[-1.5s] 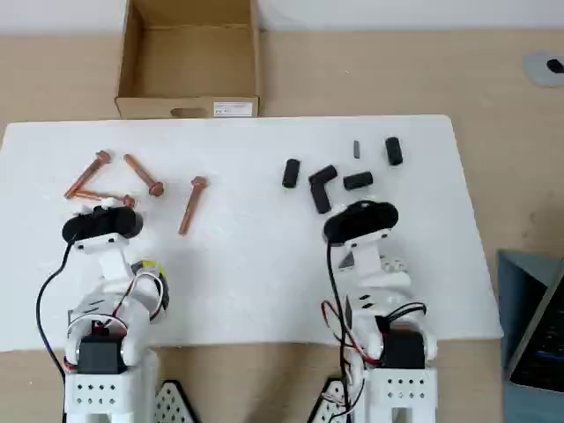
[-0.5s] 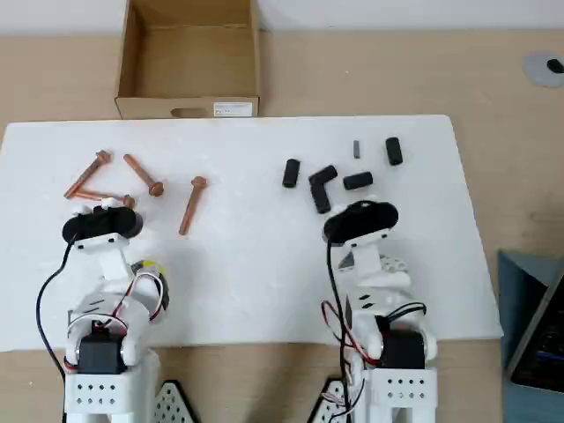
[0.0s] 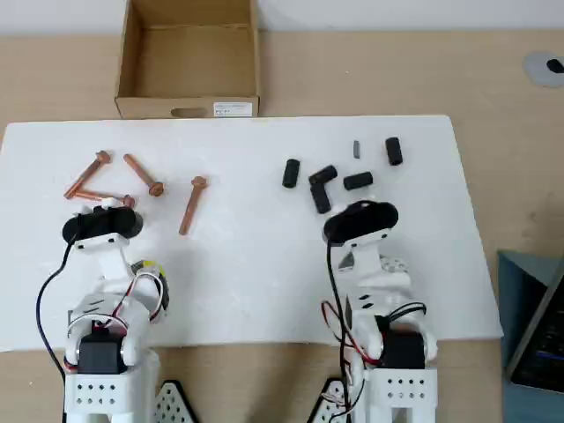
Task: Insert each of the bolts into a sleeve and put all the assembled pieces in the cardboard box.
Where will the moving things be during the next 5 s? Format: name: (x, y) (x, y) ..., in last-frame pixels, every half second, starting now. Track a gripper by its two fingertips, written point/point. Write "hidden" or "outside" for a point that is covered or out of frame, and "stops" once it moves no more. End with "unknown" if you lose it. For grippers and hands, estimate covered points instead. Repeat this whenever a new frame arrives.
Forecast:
left gripper: (142, 263)/(148, 264) (138, 253)/(144, 254) (134, 243)/(140, 244) (130, 234)/(136, 235) (118, 207)/(125, 207) (102, 190)/(110, 190) (100, 185)/(108, 185) (98, 180)/(107, 179) (99, 181)/(107, 180) (100, 183)/(108, 182) (100, 185)/(109, 184)
right gripper: (356, 245)/(363, 244) (359, 240)/(366, 239) (362, 235)/(369, 234) (370, 226)/(378, 224) (387, 180)/(400, 179) (390, 151)/(408, 150) (386, 149)/(408, 148) (382, 147)/(409, 145) (383, 149)/(408, 146) (384, 152)/(406, 149) (386, 154)/(405, 151)

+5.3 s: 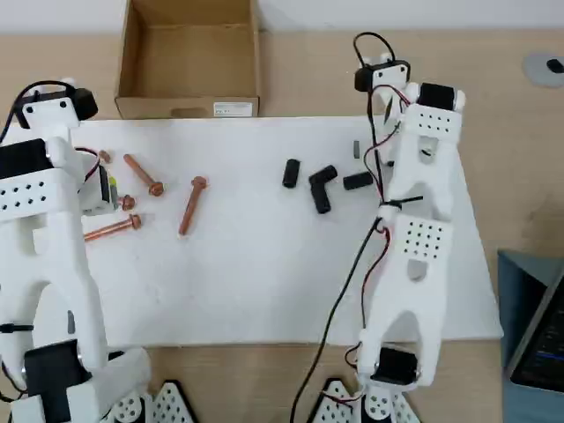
copper bolt: (192, 204) (192, 204) (192, 204) (192, 204) (192, 204) (192, 204) (193, 202) (194, 203) (188, 182) (170, 193) (165, 207)
left gripper: (100, 185)/(109, 184) (103, 191)/(112, 190) (110, 195)/(119, 194) (165, 189)/(175, 189) (176, 188)/(195, 185) (186, 186)/(212, 181) (189, 185)/(211, 183) (191, 185)/(203, 186) (186, 162)/(197, 164) (167, 173)/(177, 174) (159, 190)/(171, 191)
right gripper: (387, 154)/(403, 151) (389, 149)/(405, 146) (402, 144)/(418, 141) (407, 181)/(425, 178) (407, 205)/(424, 202) (406, 225)/(424, 221) (406, 224)/(424, 220) (406, 224)/(424, 220) (408, 223)/(425, 220) (418, 243)/(436, 240) (418, 250)/(437, 249)

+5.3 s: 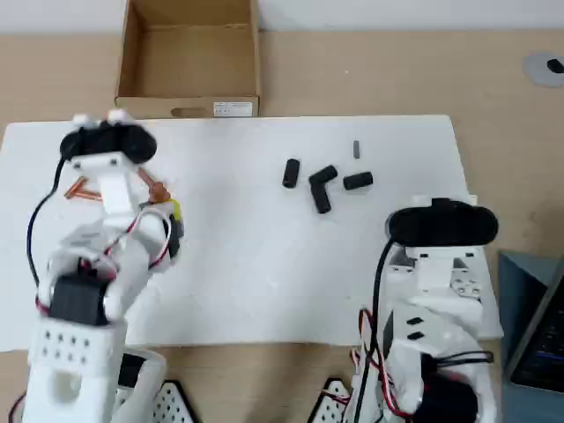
black sleeve: hidden hidden hidden (263, 253) (261, 251) (261, 250) (262, 249) hidden hidden (288, 241) hidden
copper bolt: (164, 214) (166, 216) (200, 219) (225, 214) (235, 217) (243, 226) (258, 241) (270, 254) (281, 252) (293, 245) hidden
left gripper: (157, 199)/(169, 200) (151, 204)/(165, 200) (182, 208)/(197, 200) (204, 203)/(219, 196) (214, 206)/(229, 199) (222, 213)/(236, 207) (236, 227)/(250, 223) (235, 233)/(258, 235) (199, 218)/(222, 222) (155, 220)/(161, 222) (132, 256)/(139, 257)
right gripper: (417, 252)/(435, 251) (367, 244)/(385, 239) (306, 247)/(321, 236) (266, 259)/(279, 246) (257, 261)/(270, 246) (257, 260)/(270, 246) (257, 259)/(270, 245) (258, 260)/(271, 246) (268, 256)/(282, 243) (293, 229)/(308, 217) (315, 177)/(331, 167)

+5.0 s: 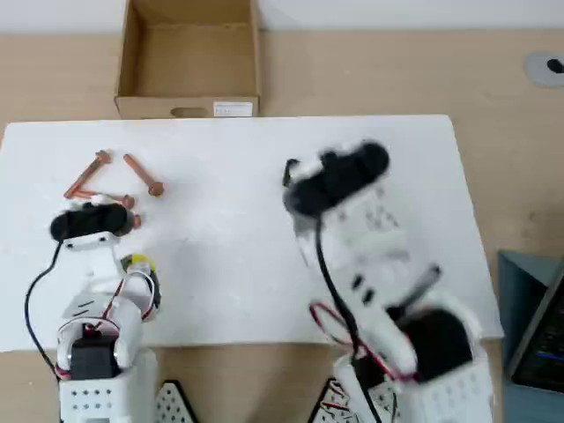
black sleeve: hidden hidden hidden hidden (219, 73) hidden hidden hidden hidden hidden (247, 87)
copper bolt: hidden hidden hidden (199, 28) hidden hidden hidden hidden hidden hidden (247, 92)
right gripper: (319, 183)/(335, 173) (260, 94)/(276, 84) (212, 45)/(227, 35) (198, 52)/(211, 41) (205, 76)/(219, 59) (204, 76)/(223, 50) (213, 70)/(231, 46) (224, 69)/(243, 47) (255, 106)/(276, 89) (286, 143)/(310, 131) (307, 174)/(334, 166)

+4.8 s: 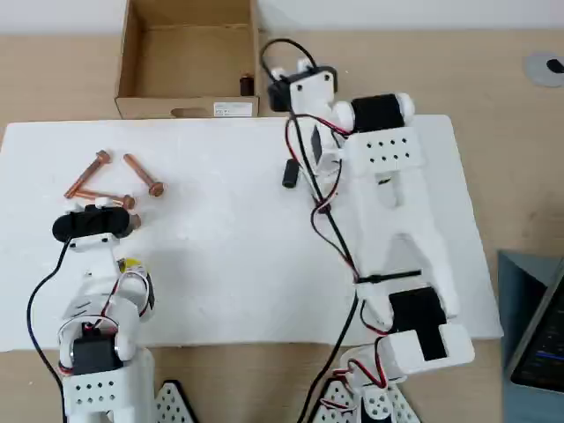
left gripper: (124, 259)/(131, 260) (124, 259)/(131, 260) (124, 259)/(131, 260) (124, 259)/(131, 260) (124, 259)/(131, 260) (124, 259)/(131, 260) (123, 256)/(130, 257) (119, 241)/(126, 242) (115, 227)/(122, 227) (105, 202)/(112, 203) (91, 166)/(100, 168)
right gripper: (307, 167)/(333, 160) (308, 187)/(335, 178) (308, 196)/(333, 187) (310, 200)/(329, 193) (316, 191)/(334, 184) (322, 182)/(339, 176) (334, 180)/(351, 175) (369, 207)/(387, 204) (405, 233)/(423, 233) (423, 253)/(441, 253) (417, 259)/(435, 260)

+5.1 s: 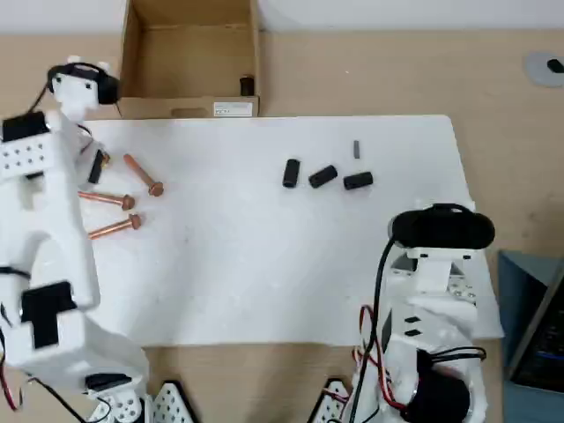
copper bolt: (88, 174) (88, 174) (88, 174) (88, 174) (91, 176) (93, 179) hidden (105, 199) (117, 208) (140, 224) (164, 226)
copper bolt: (105, 198) (105, 198) (105, 198) (106, 199) (117, 201) stops
left gripper: (91, 162)/(100, 165) (83, 150)/(95, 155) (85, 154)/(100, 163) (89, 159)/(106, 171) (94, 159)/(106, 166) (93, 155)/(103, 160) (78, 138)/(89, 139) (91, 165)/(103, 164) (107, 188)/(120, 185) (124, 208)/(139, 202) (144, 213)/(159, 207)
right gripper: (417, 260)/(435, 261) (415, 259)/(434, 259) (415, 258)/(434, 259) (415, 258)/(434, 259) (415, 258)/(434, 259) (415, 258)/(434, 259) (415, 258)/(433, 259) (413, 255)/(432, 255) (382, 250)/(399, 246) (324, 242)/(339, 232) (271, 261)/(283, 247)

